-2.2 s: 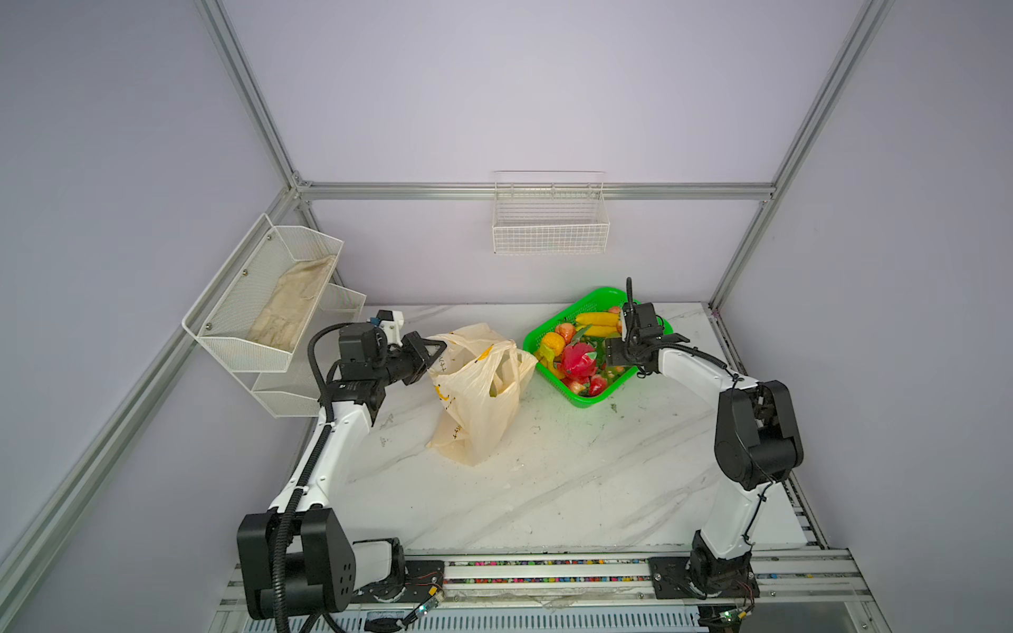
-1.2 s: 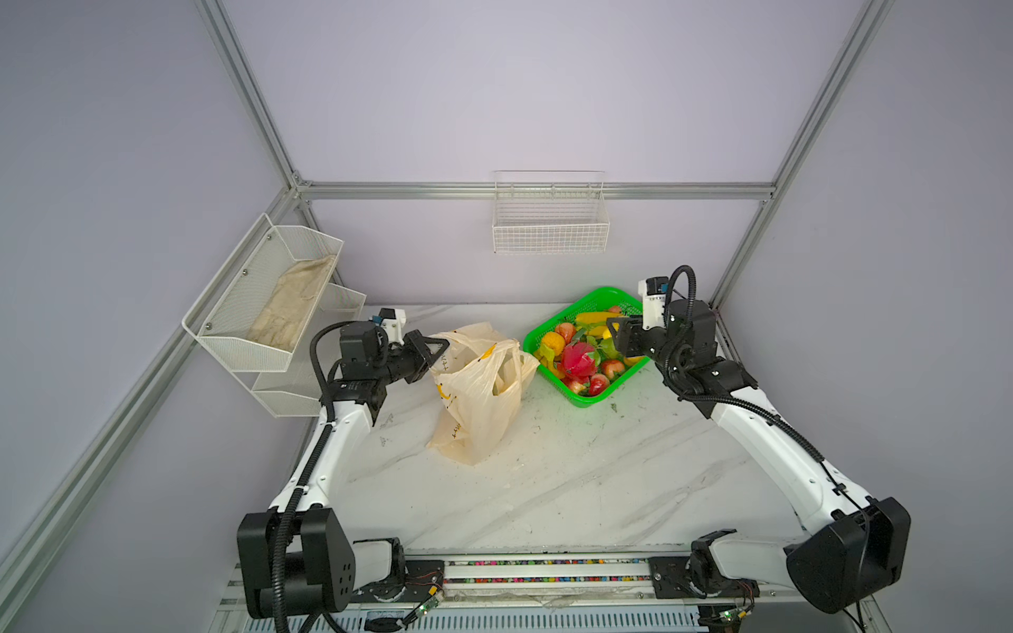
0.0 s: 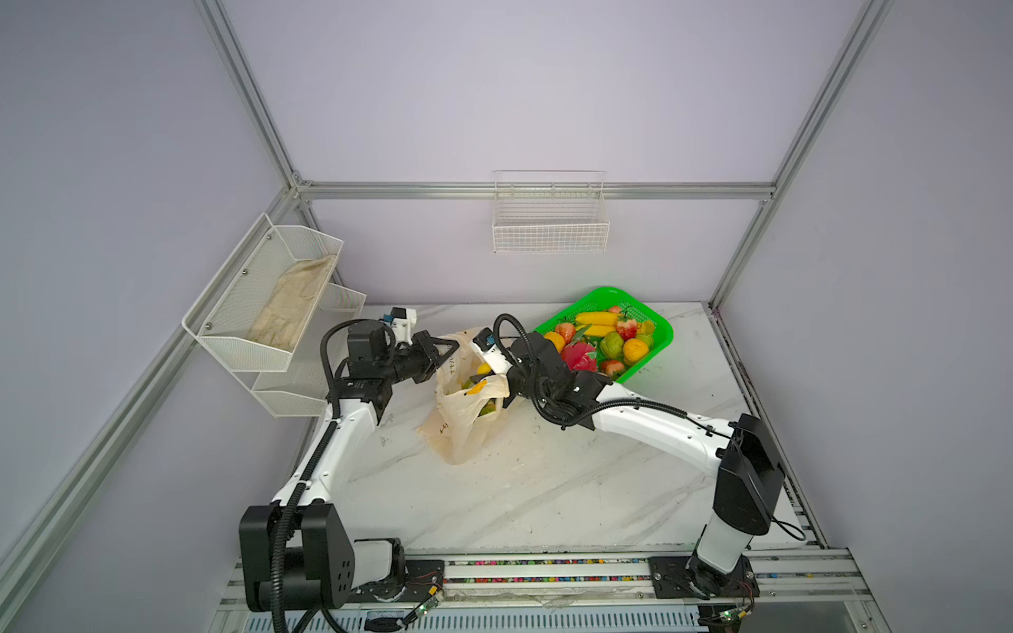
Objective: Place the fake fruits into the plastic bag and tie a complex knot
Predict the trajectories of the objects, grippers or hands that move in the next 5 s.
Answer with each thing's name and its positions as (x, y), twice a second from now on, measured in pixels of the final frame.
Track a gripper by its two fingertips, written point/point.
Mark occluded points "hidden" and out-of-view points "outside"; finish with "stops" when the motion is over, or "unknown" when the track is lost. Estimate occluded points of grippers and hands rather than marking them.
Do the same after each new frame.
red strawberry: (627, 328) (627, 328) (627, 328) (627, 328) hidden (627, 328) (627, 328) (627, 329) (627, 328) (571, 351) (495, 388)
robot's right gripper: (472, 378)/(487, 361) (468, 392)/(480, 373) (468, 404)/(484, 381) (484, 385)/(501, 363) (559, 315)/(586, 304) (620, 306)/(652, 307) (616, 316)/(645, 316) (614, 321)/(637, 319) (614, 320)/(631, 319) (556, 317)/(571, 310) (473, 387)/(484, 373)

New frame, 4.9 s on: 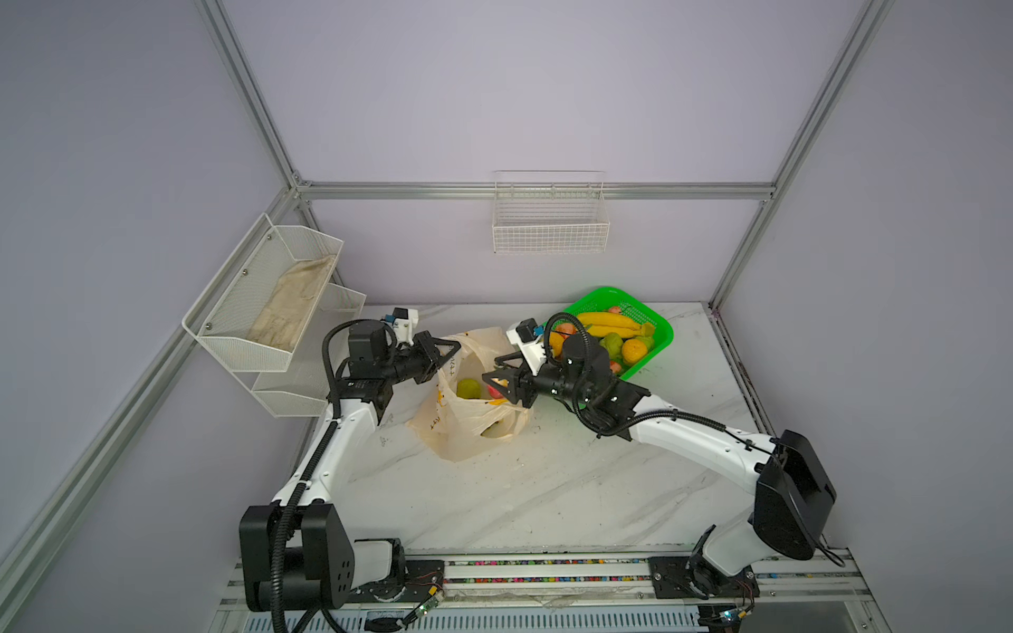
red strawberry: (497, 388) (485, 391) (473, 393) hidden hidden hidden hidden hidden hidden hidden hidden
yellow banana bunch: (609, 324) (609, 324) (609, 324) (609, 324) (609, 324) (609, 324) (609, 324) (609, 324) (612, 316) (615, 294) (572, 323)
robot's right gripper: (485, 376)/(496, 362) (464, 393)/(476, 379) (458, 390)/(476, 376) (463, 389)/(481, 370) (512, 343)/(533, 325) (620, 312)/(648, 314) (633, 314)/(661, 318) (636, 324)/(654, 325) (640, 324)/(644, 324) (659, 294)/(663, 294) (610, 326)/(614, 325)

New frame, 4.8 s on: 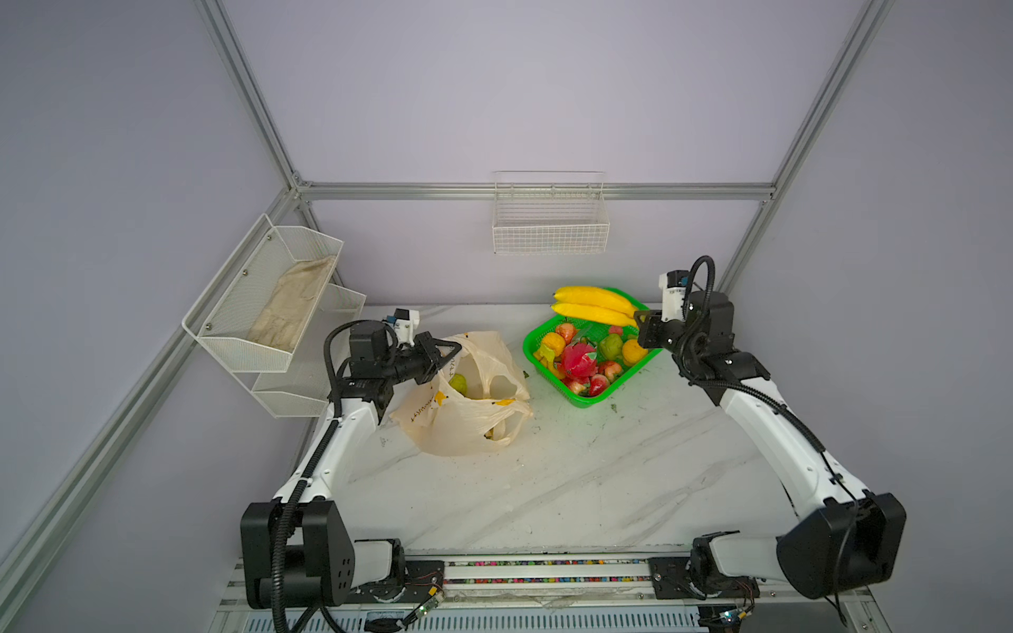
small toy pineapple: (489, 430) (489, 430) (489, 431) (486, 440) hidden hidden hidden hidden hidden hidden (457, 430)
yellow banana bunch: (597, 305) (526, 356) (507, 383) (489, 399) (486, 395) (491, 386) (492, 383) (489, 389) stops
robot's left gripper: (460, 346)/(460, 345) (460, 346)/(460, 345) (463, 346)/(463, 346) (468, 348)/(468, 347) (483, 351)/(484, 351) (483, 350)/(484, 350) (486, 352)/(486, 352) (480, 360)/(480, 359) (478, 361)/(478, 361) (478, 363)/(478, 362) (486, 341)/(487, 340)
robot's right gripper: (635, 314)/(639, 314) (570, 354)/(574, 352) (543, 379)/(548, 376) (516, 394)/(519, 390) (505, 388)/(509, 385) (506, 378)/(510, 378) (505, 376)/(511, 375) (496, 387)/(515, 377) (526, 364)/(551, 352) (521, 370)/(528, 366) (525, 378)/(526, 377)

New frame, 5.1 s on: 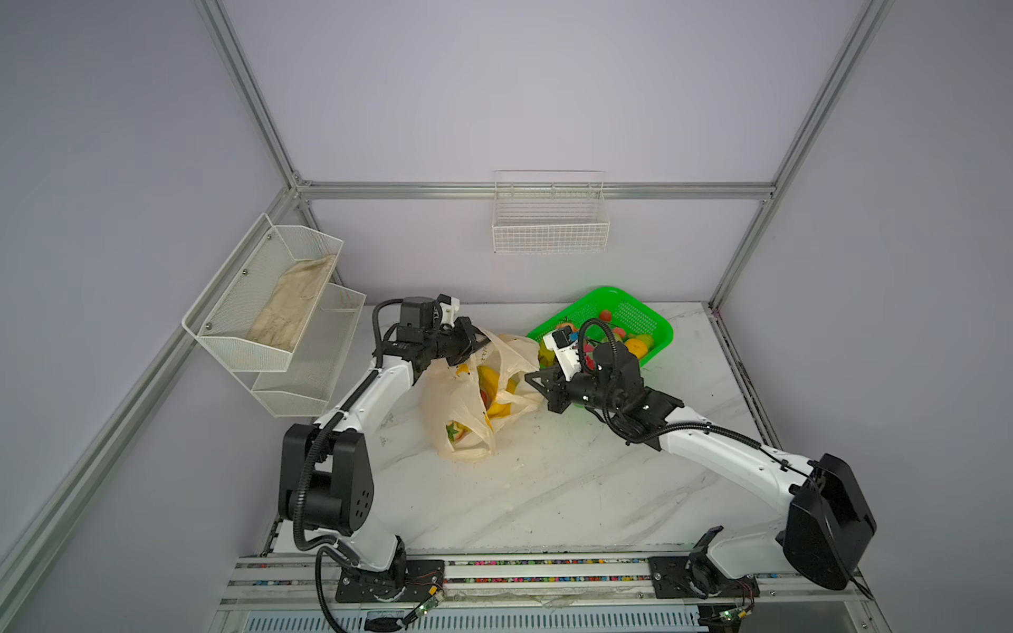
cream plastic bag: (480, 394) (486, 392) (490, 390) (490, 381) (489, 380) (489, 380) (489, 381) (510, 372) (508, 390) stops
small toy pineapple: (457, 430) (488, 432) (492, 434) hidden hidden hidden hidden hidden hidden hidden hidden
red strawberry: hidden hidden hidden hidden hidden hidden hidden hidden (491, 443) (472, 433) (469, 437)
yellow banana bunch: (492, 392) (510, 397) (513, 395) (513, 391) (513, 391) (513, 391) (513, 391) (510, 394) hidden (530, 391) (524, 392)
robot's left gripper: (490, 338)/(492, 336) (457, 336)/(482, 328) (485, 373)/(508, 394) (525, 426)/(533, 451) (526, 436)/(532, 459) (526, 449)/(529, 470) (524, 461)/(525, 467) (504, 394)/(505, 395) (472, 343)/(473, 344) (457, 322)/(458, 322) (453, 332)/(454, 332)
robot's right gripper: (526, 377)/(527, 376) (533, 370)/(534, 370) (535, 364)/(536, 364) (536, 360)/(536, 361) (538, 359)/(538, 359) (538, 360)/(539, 360) (538, 360)/(538, 360) (561, 349)/(562, 349) (585, 338)/(585, 338) (580, 348)/(580, 348) (569, 350)/(576, 348)

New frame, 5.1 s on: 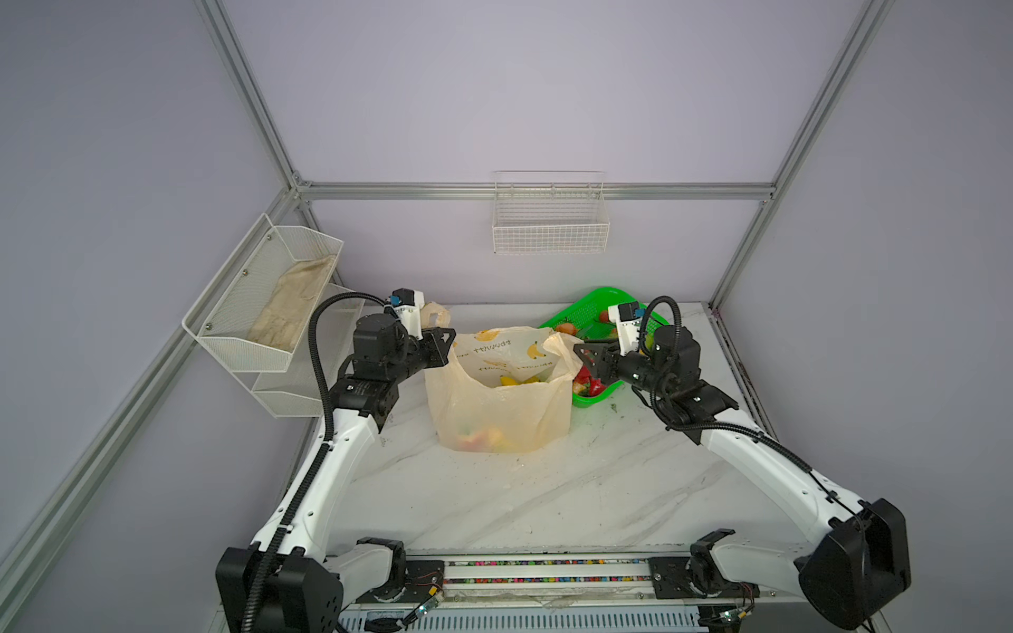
cream plastic bag: (500, 391) (500, 392) (503, 393) (521, 396) (540, 400) (527, 400) (527, 394) (528, 395) (528, 397) stops
red strawberry: (470, 438) (470, 438) (473, 439) (492, 446) (508, 451) hidden hidden hidden hidden hidden hidden
robot's left gripper: (454, 332)/(454, 332) (457, 333)/(458, 333) (459, 333)/(459, 333) (458, 330)/(459, 330) (484, 328)/(485, 328) (481, 332)/(483, 333) (452, 343)/(476, 353) (449, 354)/(477, 368) (441, 362)/(474, 383) (464, 317)/(493, 343) (488, 331)/(491, 335)
robot's right gripper: (574, 347)/(585, 343) (581, 358)/(595, 340) (547, 367)/(553, 357) (583, 340)/(584, 339) (606, 321)/(607, 320) (598, 330)/(599, 329) stops

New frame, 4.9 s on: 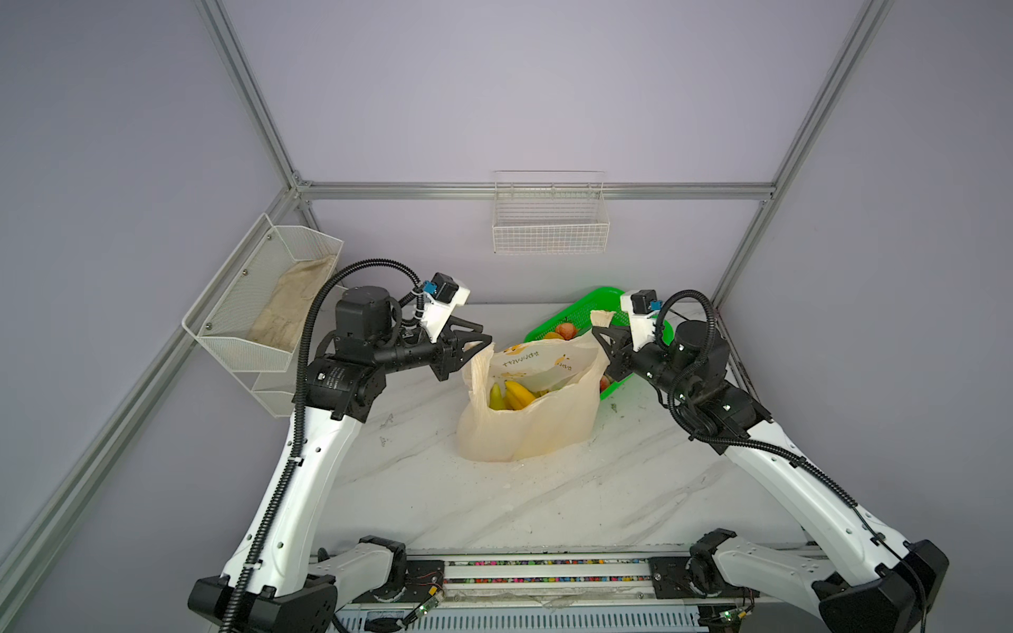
cream plastic bag: (529, 397) (562, 411) (557, 405) (554, 399) (553, 403) (552, 404) (552, 404) (538, 402) stops
red strawberry: hidden (532, 468) (529, 459) (529, 452) (525, 458) (524, 459) (524, 459) (508, 448) (509, 450) stops
yellow banana bunch: (522, 399) hidden hidden hidden (549, 405) (549, 405) hidden hidden hidden hidden hidden
robot's left gripper: (483, 329)/(491, 339) (500, 298)/(501, 298) (499, 288)/(500, 288) (494, 285)/(495, 285) (498, 305)/(498, 305) (499, 304)/(500, 304) (501, 305)/(501, 306) (500, 305)/(500, 305) (491, 305)/(500, 310) (493, 311)/(510, 334) (515, 329)/(519, 336)
robot's right gripper: (594, 329)/(595, 328) (634, 319)/(635, 319) (619, 308)/(620, 308) (616, 302)/(617, 301) (602, 313)/(629, 303) (583, 306)/(610, 288) (500, 366)/(516, 331) (491, 370)/(495, 358) (499, 377)/(500, 376) (505, 379)/(506, 378) (505, 384)/(505, 383)

